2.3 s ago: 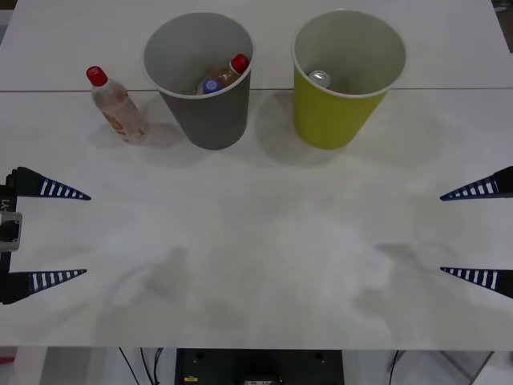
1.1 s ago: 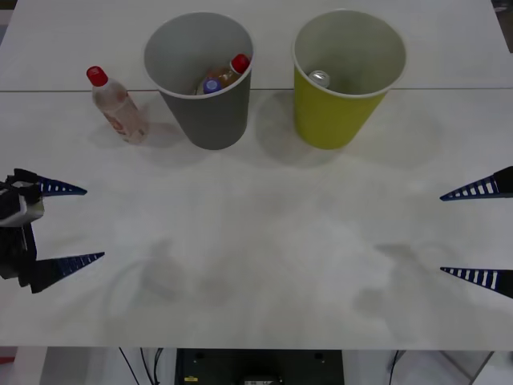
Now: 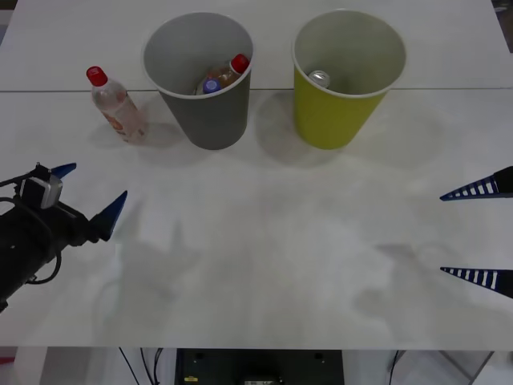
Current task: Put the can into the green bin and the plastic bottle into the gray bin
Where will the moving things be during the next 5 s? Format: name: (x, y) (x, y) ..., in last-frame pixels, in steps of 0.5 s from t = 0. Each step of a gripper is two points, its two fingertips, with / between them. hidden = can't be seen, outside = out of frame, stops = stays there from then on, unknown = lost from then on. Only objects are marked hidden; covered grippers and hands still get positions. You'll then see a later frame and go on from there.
clear plastic bottle with red cap and pink label: (118, 107) (118, 107) (118, 107) (118, 107) (118, 107) (118, 107) (118, 107) (118, 106) (114, 106) (97, 116) (74, 130)
robot's left gripper: (122, 192)/(74, 168) (120, 168)/(71, 155) (121, 148)/(72, 139) (133, 130)/(85, 122) (136, 119)/(89, 110) (140, 110)/(94, 102) (141, 106)/(96, 99) (126, 103)/(113, 101) (121, 102)/(112, 101) (102, 112)/(92, 109) (82, 136)/(73, 129)

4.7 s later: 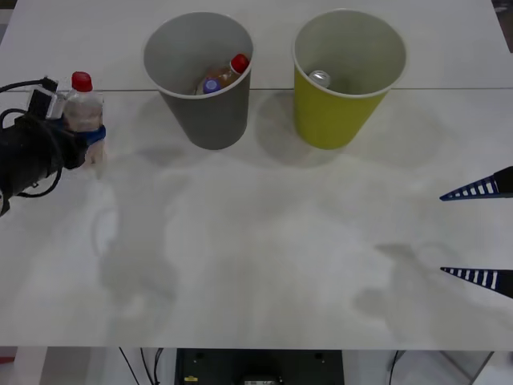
clear plastic bottle with red cap and pink label: (86, 125) (64, 134) (53, 119) (63, 76) (108, 48) (154, 19) (183, 19) (196, 44) (200, 53) stops
robot's left gripper: (93, 126)/(84, 121) (73, 142)/(65, 135) (68, 134)/(60, 125) (72, 64)/(65, 55) outside outside (198, 1)/outside (199, 15)/outside (147, 69)/(119, 21) (107, 144)/(98, 85) (78, 190)/(77, 128)

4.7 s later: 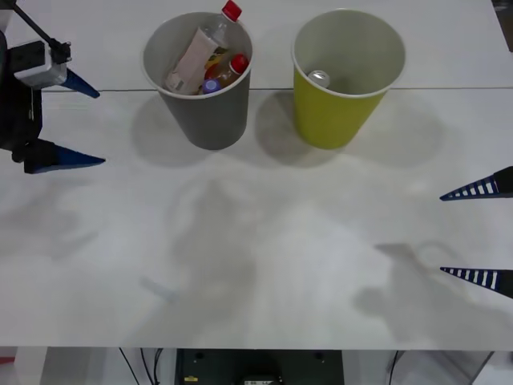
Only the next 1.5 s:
robot's left gripper: (96, 162)/(91, 102) (71, 203)/(73, 141) (64, 235)/(66, 172) (63, 256)/(64, 192)

